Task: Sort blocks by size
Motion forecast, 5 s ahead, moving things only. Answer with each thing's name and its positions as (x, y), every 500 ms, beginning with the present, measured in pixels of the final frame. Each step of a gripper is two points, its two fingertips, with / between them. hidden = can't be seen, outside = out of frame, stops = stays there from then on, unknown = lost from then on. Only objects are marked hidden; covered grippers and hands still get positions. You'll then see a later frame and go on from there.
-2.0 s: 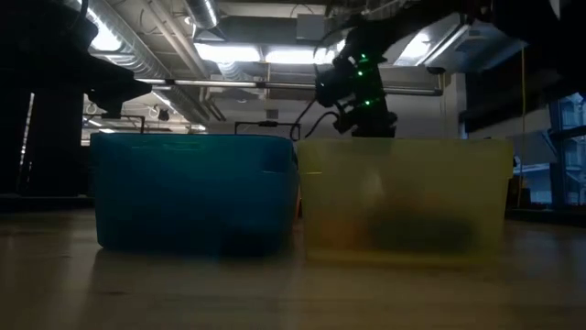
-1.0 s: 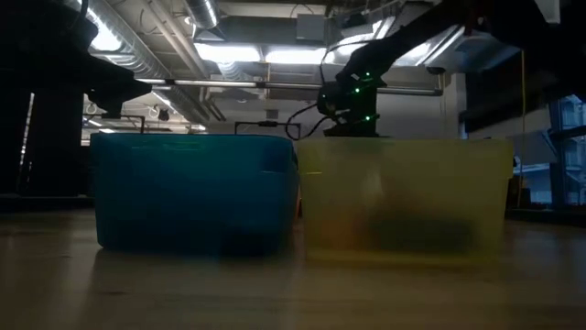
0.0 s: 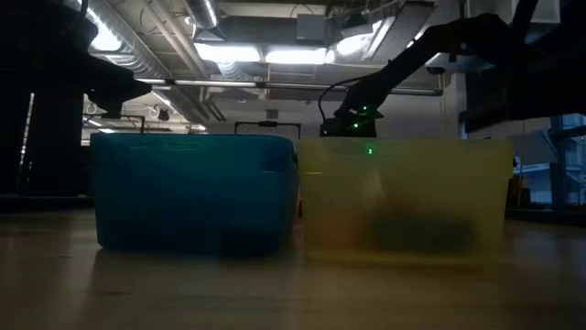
red block: hidden hidden hidden hidden hidden (396, 136) (390, 152) (381, 180) (374, 202) stops
robot's right gripper: (376, 207)/(369, 204) (374, 208)/(369, 205) (378, 207)/(374, 205) (393, 176)/(386, 173) (361, 155)/(355, 150) (355, 136)/(349, 132) (350, 119)/(344, 117) (381, 102)/(391, 119) (558, 28)/outside outside outside

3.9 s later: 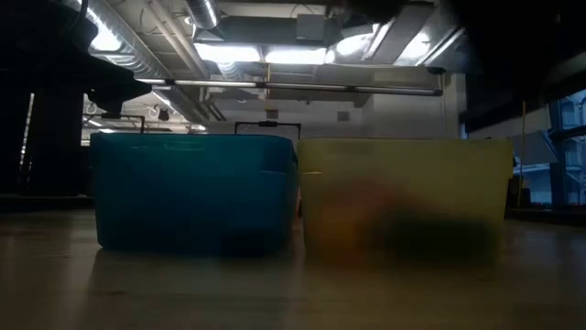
yellow translucent bin: (405, 201) (405, 201) (405, 201) (405, 201) (405, 201) (405, 201) (405, 201) (405, 201) (389, 199) stops
red block: (374, 202) (374, 202) (374, 202) (374, 202) (374, 202) (374, 202) (374, 202) (374, 202) (384, 205) stops
blue block: hidden hidden hidden hidden hidden hidden hidden (520, 130) (337, 129) hidden hidden
robot's right gripper: (481, 55)/(515, 82) outside outside outside outside outside outside (583, 152)/outside (299, 108)/(330, 123) (213, 134)/(241, 144) (217, 152)/(240, 158)

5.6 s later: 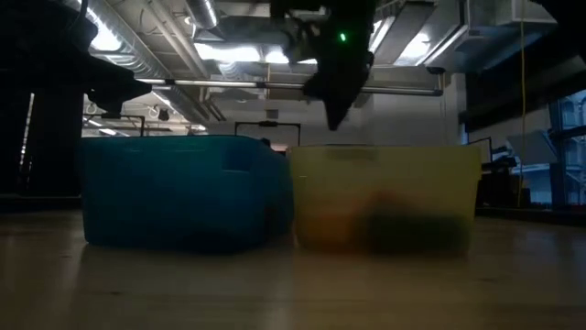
robot's right gripper: (330, 122)/(336, 116) (381, 148)/(387, 141) (403, 160)/(403, 157) (398, 175)/(396, 173) (405, 179)/(402, 176) (414, 177)/(411, 174) (436, 194)/(429, 189) (419, 203)/(414, 198) (405, 208)/(402, 204) (400, 208)/(398, 205) (390, 190)/(389, 187)

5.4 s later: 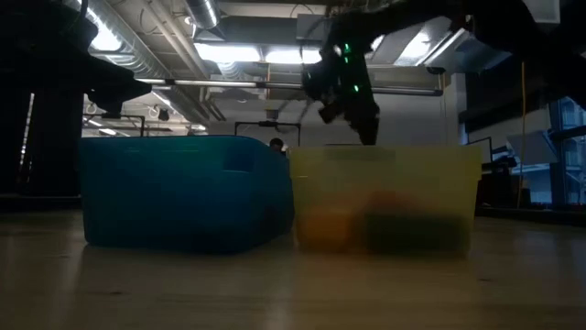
dark green block: hidden hidden (361, 113) (387, 157) (408, 193) stops
robot's right gripper: (372, 153)/(372, 153) (339, 112)/(337, 119) (331, 84)/(323, 90) (354, 96)/(346, 96) (408, 147)/(404, 143) (463, 187)/(456, 182) (431, 201)/(426, 196) (432, 214)/(427, 209) (446, 196)/(445, 195) (424, 159)/(424, 161) (420, 130)/(419, 134)

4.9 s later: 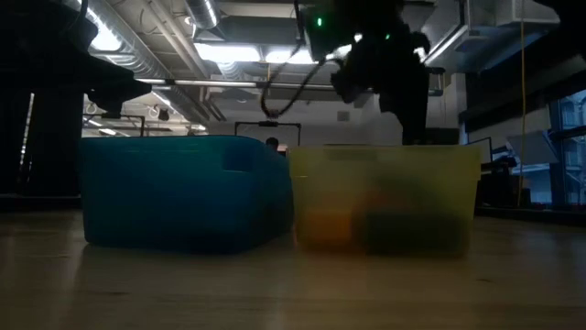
dark green block: (431, 138) (391, 136) (370, 132) (349, 129) (331, 126) (327, 125) (325, 126) (325, 126) (324, 115) hidden hidden
robot's left gripper: (149, 91)/(134, 82) (149, 91)/(134, 82) (149, 91)/(134, 82) (149, 91)/(134, 82) (149, 91)/(134, 82) (151, 86)/(136, 77) (167, 55)/(155, 37) (218, 75)/(210, 58) (278, 76)/(270, 58) (325, 77)/(319, 59) (317, 112)/(310, 94)
robot's right gripper: (419, 134)/(418, 137) (376, 122)/(373, 128) (339, 125)/(342, 129) (348, 111)/(348, 128) (308, 93)/(311, 116) (304, 97)/(308, 118) (303, 96)/(308, 117) (302, 98)/(307, 118) (306, 81)/(311, 102) (309, 79)/(313, 99) (332, 93)/(334, 109)

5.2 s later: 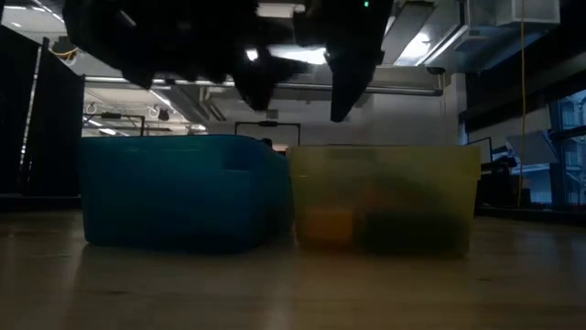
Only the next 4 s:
robot's left gripper: (307, 68)/(291, 42) (209, 55)/(192, 36) (171, 50)/(154, 33) (169, 48)/(152, 31) (169, 48)/(152, 31) (172, 52)/(158, 34) (199, 83)/(202, 73) (223, 109)/(232, 104) (215, 122)/(225, 119)
robot's right gripper: (331, 113)/(335, 114) (340, 132)/(345, 129) (348, 151)/(350, 147) (371, 180)/(372, 171) (367, 189)/(368, 185) (367, 176)/(368, 174) (339, 111)/(345, 108) (314, 116)/(322, 115) (293, 157)/(304, 158)

